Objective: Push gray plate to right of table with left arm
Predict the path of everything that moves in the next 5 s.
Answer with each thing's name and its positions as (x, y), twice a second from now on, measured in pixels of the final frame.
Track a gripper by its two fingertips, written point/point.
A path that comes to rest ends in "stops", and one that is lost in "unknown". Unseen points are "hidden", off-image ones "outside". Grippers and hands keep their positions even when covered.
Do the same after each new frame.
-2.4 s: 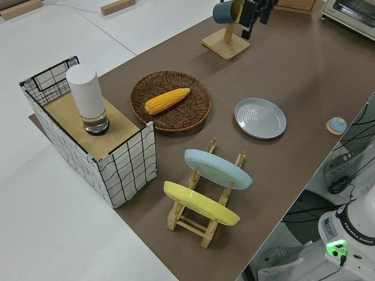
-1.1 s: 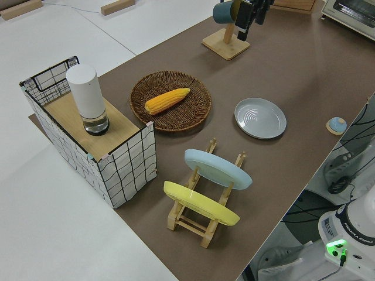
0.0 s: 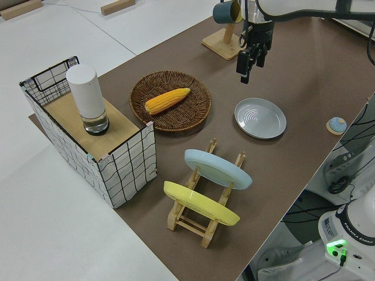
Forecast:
gray plate: (260, 118) (260, 118) (260, 118) (260, 118) (260, 118) (260, 118) (260, 116) (260, 114) (264, 110) (276, 101) (286, 93)
robot's left gripper: (259, 67)/(245, 82) (261, 89)/(249, 106) (255, 107)/(243, 124) (248, 120)/(237, 137) (247, 124)/(239, 136) (246, 130)/(243, 134) (245, 131)/(245, 132) (245, 131)/(245, 131) (253, 124)/(252, 125) (266, 115)/(266, 115) (279, 105)/(279, 105)

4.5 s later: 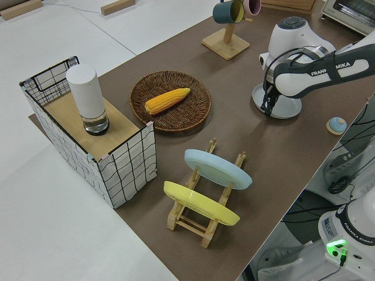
gray plate: (277, 100) (286, 92) (295, 84) (302, 78) (308, 71) (311, 69) stops
robot's left gripper: (267, 114)/(267, 114) (280, 104)/(280, 105) (289, 98)/(289, 98) (296, 91)/(295, 91) (303, 84)/(303, 85) (307, 81)/(306, 81) (308, 80)/(308, 80) (309, 77)/(307, 84) (311, 76)/(304, 90) (298, 73)/(289, 85) (279, 71)/(268, 83)

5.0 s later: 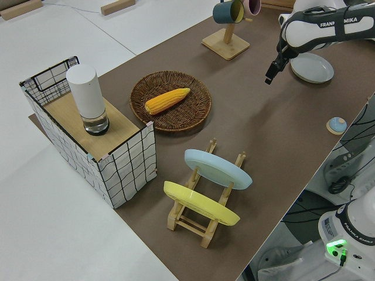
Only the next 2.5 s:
robot's left gripper: (279, 71)/(268, 83) (257, 75)/(244, 87) (250, 65)/(234, 77) (257, 42)/(240, 54) (275, 18)/(257, 29) (277, 15)/(259, 26)

